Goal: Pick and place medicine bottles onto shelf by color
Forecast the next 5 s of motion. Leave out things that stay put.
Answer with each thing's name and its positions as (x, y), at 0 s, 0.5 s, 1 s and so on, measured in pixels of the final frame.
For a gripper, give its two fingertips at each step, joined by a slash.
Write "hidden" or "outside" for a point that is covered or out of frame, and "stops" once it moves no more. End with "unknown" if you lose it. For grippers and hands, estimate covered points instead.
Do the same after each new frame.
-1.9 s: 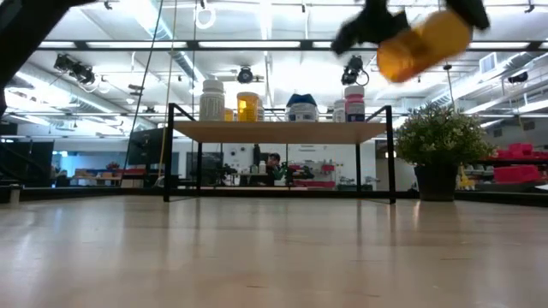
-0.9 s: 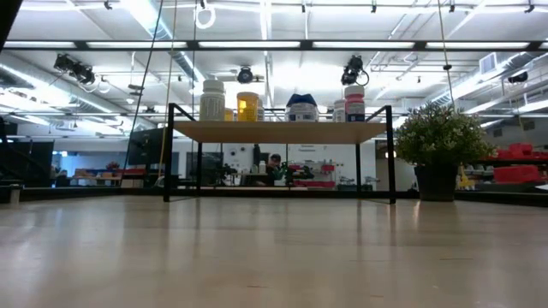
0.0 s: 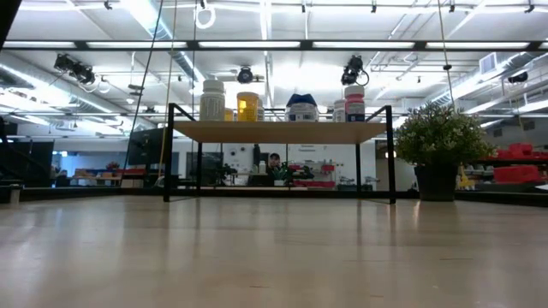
orange pill bottle: hidden hidden hidden hidden hidden hidden hidden hidden (335, 12) (305, 44) (274, 75)
robot's left gripper: outside outside outside outside outside outside outside (191, 119)/(192, 120) (201, 111)/(200, 106) (209, 51)/(206, 43) (214, 41)/(211, 35)
robot's right gripper: outside outside outside outside outside outside outside outside (319, 22)/(336, 21) (278, 47)/(295, 48) (267, 86)/(283, 88)

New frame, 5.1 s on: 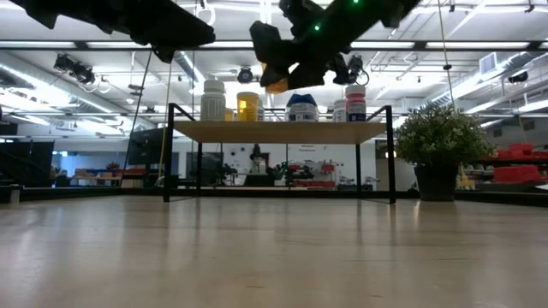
orange pill bottle: (274, 75) (291, 85) (300, 99) (299, 104) (301, 109) (296, 107) (294, 106) (291, 105) (290, 105) (293, 107) (295, 108)
robot's right gripper: (264, 85)/(281, 88) (282, 93)/(298, 96) (290, 107)/(306, 109) (289, 112)/(305, 114) (289, 120)/(308, 123) (285, 114)/(306, 117) (285, 92)/(307, 90) (286, 99)/(309, 100) (266, 96)/(288, 100) (268, 102)/(289, 106) (270, 100)/(291, 104)

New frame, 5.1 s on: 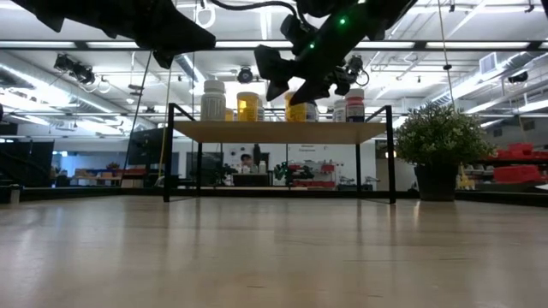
robot's left gripper: (216, 44)/(215, 41) (216, 44)/(215, 41) (220, 22)/(219, 18) (206, 3)/(206, 3) (166, 39)/(166, 39) (154, 56)/(154, 55) (152, 68)/(152, 67) (140, 73)/(140, 73) stops
robot's right gripper: (269, 99)/(291, 103) (267, 96)/(288, 101) (266, 22)/(283, 35) outside (372, 48)/(372, 50) (396, 77)/(395, 79) (399, 86)/(398, 88) (414, 95)/(414, 97) (418, 98)/(418, 100) (424, 98)/(424, 99) (422, 77)/(422, 79)

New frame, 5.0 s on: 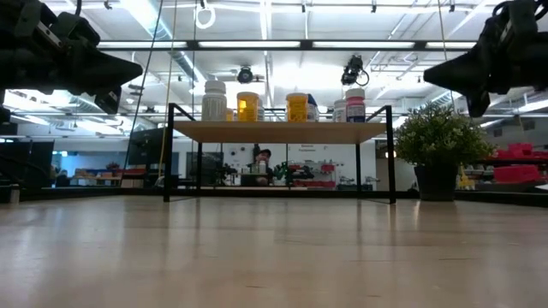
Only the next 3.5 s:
robot's right gripper: (422, 77)/(422, 79) (426, 38)/(425, 41) (438, 9)/(437, 13) stops

